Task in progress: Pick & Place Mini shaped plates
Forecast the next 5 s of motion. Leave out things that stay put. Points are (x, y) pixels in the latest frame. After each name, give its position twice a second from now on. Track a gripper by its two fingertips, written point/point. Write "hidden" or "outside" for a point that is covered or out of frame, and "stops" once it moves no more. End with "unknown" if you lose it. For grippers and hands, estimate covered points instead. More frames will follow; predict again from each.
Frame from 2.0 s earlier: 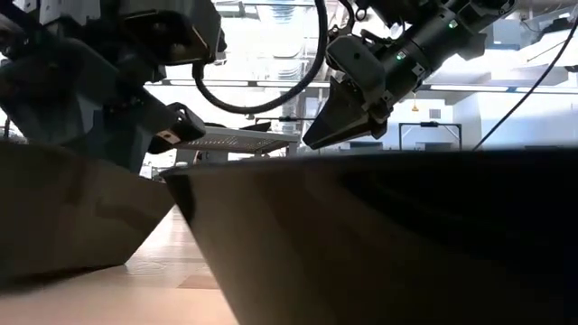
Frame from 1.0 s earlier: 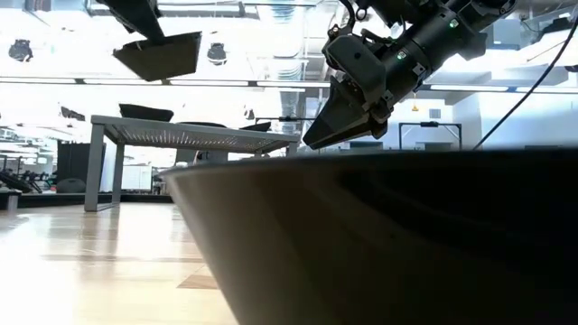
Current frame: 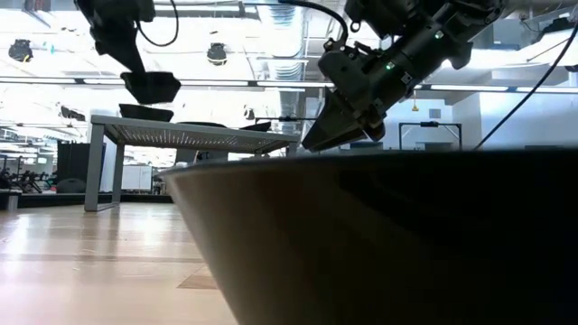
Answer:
black square mini bowl: (151, 88) (149, 93) (145, 97) (144, 106) (143, 112) stops
robot's left gripper: (141, 74)/(141, 74) (137, 80)/(137, 80) (137, 85)/(137, 85) (135, 100)/(135, 99) (143, 60)/(143, 56) outside (234, 50)/(228, 46) (230, 56)/(222, 50) (242, 63)/(237, 58) (244, 61)/(239, 55) (248, 55)/(244, 49)
robot's right gripper: (303, 146)/(309, 150) (303, 145)/(309, 149) (304, 143)/(309, 147) (304, 143)/(309, 147) (304, 143)/(309, 147) (282, 109)/(288, 115) (287, 64)/(291, 75) (375, 4)/(361, 39) outside outside outside

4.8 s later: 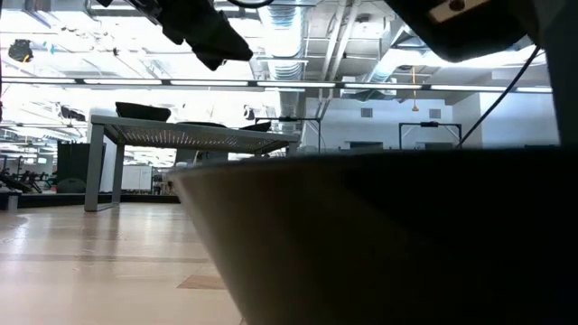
black square mini bowl: (402, 244) (418, 240) (422, 229) (376, 189) (330, 150) (300, 124) (294, 119) (289, 114) (287, 112) (284, 113) (279, 124)
robot's left gripper: (247, 56)/(243, 50) (248, 55)/(244, 49) (249, 53)/(245, 47) (250, 51)/(246, 45) (230, 25)/(215, 20) (252, 102)/(227, 102) (255, 106)/(242, 107) (252, 106)/(242, 107) (254, 108)/(237, 112) (245, 110)/(245, 110) (234, 124)/(233, 124)
robot's right gripper: outside outside outside (485, 212)/(480, 211) (378, 162)/(378, 162) (322, 114)/(322, 114) (321, 114)/(321, 114) (317, 112)/(317, 112) (314, 110)/(313, 111) (311, 111)/(309, 111) (310, 109)/(301, 112)

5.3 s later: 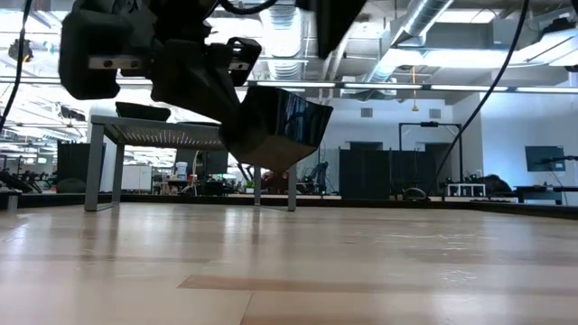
black square mini bowl: (276, 127) (273, 62) (210, 70) (146, 78) (143, 99) (142, 107) stops
robot's left gripper: (235, 123)/(234, 123) (253, 63)/(253, 63) (207, 36)/(207, 36) (151, 65)/(151, 65) (143, 90)/(144, 90) (153, 91)/(155, 92) (220, 39)/(219, 36) (228, 51)/(226, 48) (230, 55)/(228, 53) (231, 52)/(230, 50) (235, 41)/(234, 39)
robot's right gripper: (329, 53)/(320, 63) outside (424, 2)/(423, 4) (380, 91)/(380, 94) (376, 91)/(376, 94) (356, 67)/(358, 71) (348, 74)/(350, 79) (328, 88)/(330, 94) (274, 43)/(276, 56) outside outside

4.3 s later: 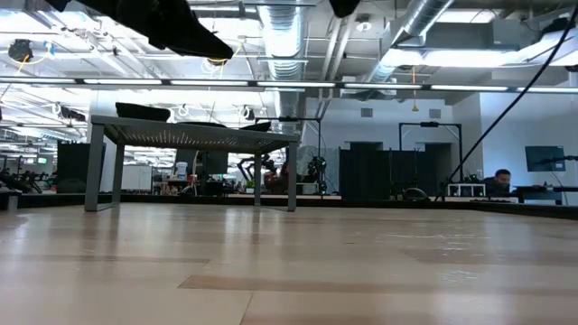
robot's left gripper: (230, 54)/(228, 53) (233, 46)/(232, 44) (237, 37)/(236, 34) (237, 36)/(236, 33) (239, 31)/(238, 28) (241, 25)/(240, 23) (243, 35)/(244, 33) (244, 31)/(245, 28) (245, 28)/(246, 26) outside outside
robot's right gripper: outside outside outside outside outside outside outside outside outside outside (284, 107)/(284, 107)

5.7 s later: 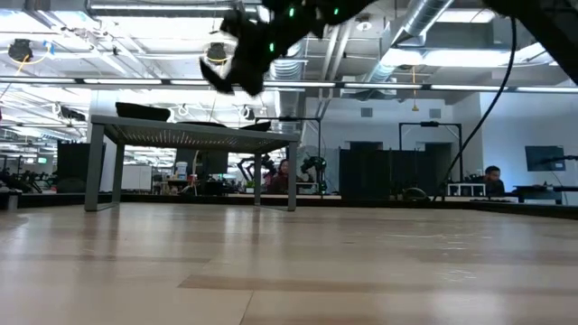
black oval mini dish: (217, 78) (211, 99) (207, 108) (203, 117) (204, 123) stops
robot's right gripper: (219, 81)/(219, 81) (214, 105)/(215, 105) (213, 107)/(213, 107) (203, 121)/(203, 121) (201, 120)/(203, 116) (214, 60)/(217, 54) (323, 18)/(324, 19) (529, 49)/(523, 54) outside outside outside

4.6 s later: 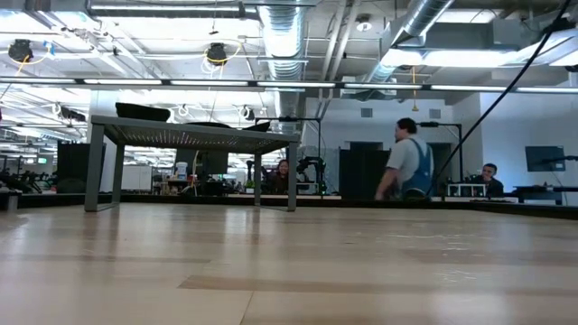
black oval mini dish: hidden hidden hidden hidden hidden hidden (358, 117) (278, 64) (228, 77) (222, 99) (225, 113)
robot's right gripper: outside outside outside outside outside outside (557, 168)/(556, 168) (263, 51)/(263, 51) (226, 75)/(226, 75) (216, 99)/(216, 99) (213, 105)/(215, 105)

